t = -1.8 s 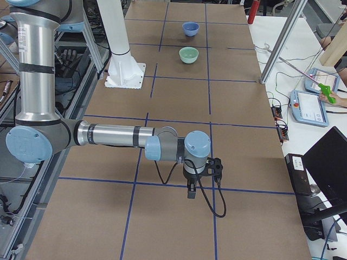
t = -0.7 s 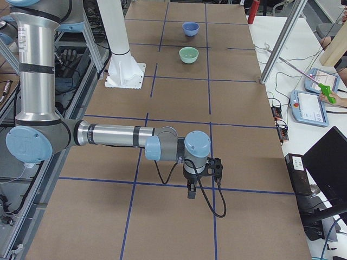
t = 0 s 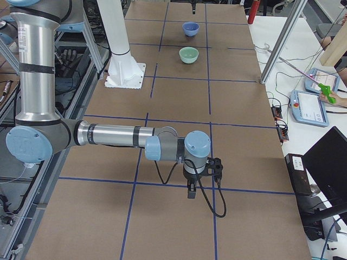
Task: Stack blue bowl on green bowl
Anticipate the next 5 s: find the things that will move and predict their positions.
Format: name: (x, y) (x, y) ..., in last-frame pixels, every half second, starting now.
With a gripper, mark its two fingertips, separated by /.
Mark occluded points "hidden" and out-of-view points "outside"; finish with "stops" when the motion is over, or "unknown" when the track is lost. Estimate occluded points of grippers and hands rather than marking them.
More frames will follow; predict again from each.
blue bowl: (190, 29) (190, 29) (190, 29) (190, 26) (190, 21) (191, 17) (193, 14) (192, 31) (191, 43) (190, 47) (189, 50)
left gripper: (194, 14)/(194, 12) (192, 20)/(192, 18) (191, 25)/(191, 23) (190, 23)/(190, 21) (190, 18)/(190, 17) (191, 14)/(191, 13) (191, 10)/(191, 9) (190, 27)/(190, 26) (189, 38)/(189, 37) stops

